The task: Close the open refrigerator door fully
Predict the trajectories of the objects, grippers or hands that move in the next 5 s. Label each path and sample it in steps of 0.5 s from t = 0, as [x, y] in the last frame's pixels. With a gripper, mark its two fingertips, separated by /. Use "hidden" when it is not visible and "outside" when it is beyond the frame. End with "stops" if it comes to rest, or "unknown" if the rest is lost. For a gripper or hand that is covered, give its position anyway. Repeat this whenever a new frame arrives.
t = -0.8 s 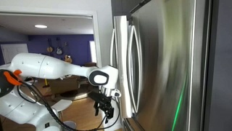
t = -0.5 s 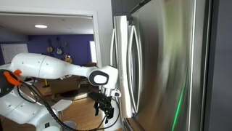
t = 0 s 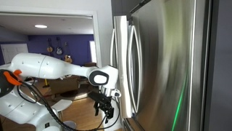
gripper: [106, 123]/[97, 116] [106, 123]/[97, 116] [107, 119]/[97, 114] [105, 99]/[97, 98] [107, 85]/[101, 88] [112, 74]/[108, 78] [114, 70]/[111, 74] [117, 69]/[113, 72] [120, 70]/[117, 72] [121, 70]/[120, 71] [123, 70]/[123, 70]

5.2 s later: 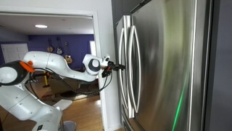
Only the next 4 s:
gripper: [125, 70]/[125, 70] [129, 70]/[129, 70] [130, 70]/[128, 71] [131, 65]/[127, 68] [131, 68]/[127, 70] [129, 70]/[126, 71] [125, 71]/[123, 72] [118, 71]/[115, 71] [110, 69]/[107, 69]

